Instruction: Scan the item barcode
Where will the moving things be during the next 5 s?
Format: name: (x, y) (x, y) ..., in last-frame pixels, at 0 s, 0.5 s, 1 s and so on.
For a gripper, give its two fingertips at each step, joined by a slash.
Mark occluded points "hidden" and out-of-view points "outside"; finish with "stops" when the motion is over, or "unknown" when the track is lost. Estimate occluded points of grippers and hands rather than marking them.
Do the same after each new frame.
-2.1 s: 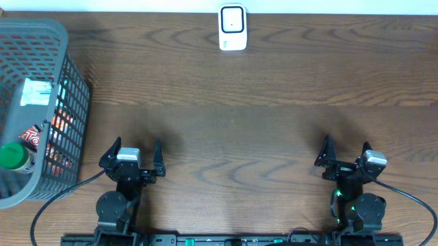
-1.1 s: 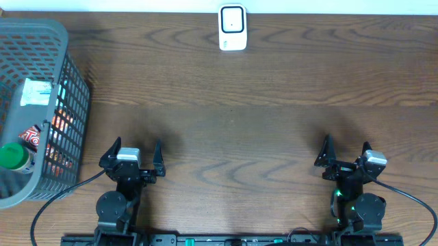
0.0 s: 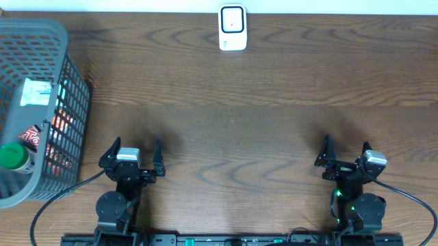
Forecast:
robot's left gripper: (120, 139)/(157, 141) (136, 139)/(170, 147) (152, 116)/(186, 127) (162, 96)/(191, 104) (74, 68)/(123, 66) outside outside outside outside/(13, 136) (8, 167)/(23, 135) (14, 168)/(27, 141)

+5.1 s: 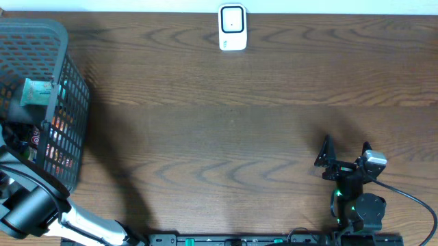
jar with green lid: (21, 154) hidden hidden hidden (21, 77) hidden (194, 100) (194, 102) (195, 105) stops
robot's left gripper: (14, 168)/(26, 141) (17, 168)/(27, 148) (14, 169)/(26, 150) outside (20, 96)/(36, 76) (127, 86)/(148, 75) (177, 99)/(196, 89) (188, 110)/(204, 100) (183, 114)/(208, 99) (169, 93)/(199, 78) (57, 83)/(80, 60)

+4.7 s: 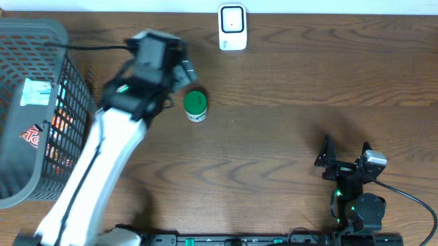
small orange box: (61, 122) (61, 122) (61, 122) (61, 122) (61, 123) (59, 124) (55, 125) (51, 126) (117, 115) (183, 105) (238, 101)
robot's left gripper: (152, 75)/(176, 62) outside/(1, 98) outside (4, 119)/(25, 88) (22, 136)/(35, 105) (41, 133)/(59, 106) (54, 136)/(68, 116) (41, 134)/(54, 118) outside/(12, 74) (151, 58)/(173, 49) (230, 102)/(249, 99)

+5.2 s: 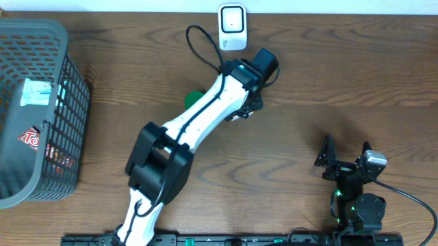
red candy bar: (45, 149) (45, 149) (45, 149) (45, 149) (45, 149) (45, 149) (44, 148) (26, 139) (73, 132) (173, 129) (272, 126)
robot's left gripper: (229, 112)/(247, 105) (227, 112)/(254, 99) (173, 41)/(212, 37) outside/(19, 70) (11, 152)/(33, 120) (32, 159)/(52, 130) (42, 160)/(60, 137) (41, 157)/(42, 156) (21, 70)/(21, 69) (228, 73)/(229, 74) (272, 126)/(273, 127)

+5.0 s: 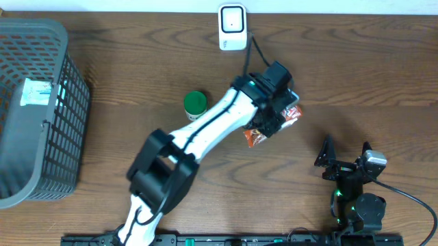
light teal packet: (42, 93) (42, 93) (42, 93) (42, 93) (42, 93) (42, 93) (42, 93) (42, 93) (42, 93) (41, 93) (29, 89)
robot's left gripper: (272, 126)/(273, 127) (259, 113)/(279, 135) (117, 11)/(167, 22) outside/(10, 50) (15, 98)/(29, 66) (37, 110)/(46, 81) (45, 117)/(53, 88) (44, 112)/(50, 83) (46, 110)/(52, 89) (51, 100)/(52, 95) (51, 113)/(52, 111)

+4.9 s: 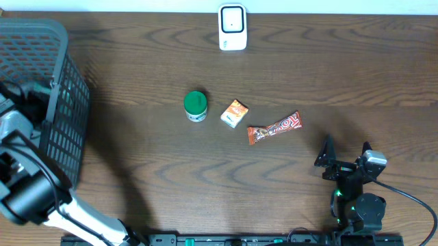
light teal packet: (36, 92) (4, 78) (147, 51) (237, 77) (254, 82) (255, 92) (257, 96) (256, 91) (253, 85) hidden (252, 83)
robot's left gripper: (54, 106)/(55, 104) outside (172, 52)/(174, 51) (231, 79)/(234, 80) (246, 87)/(248, 89) (252, 90)/(253, 92) (256, 90)/(256, 93) (265, 85)/(268, 101) (253, 68)/(263, 85) (202, 45)/(229, 67) (91, 20)/(143, 35)

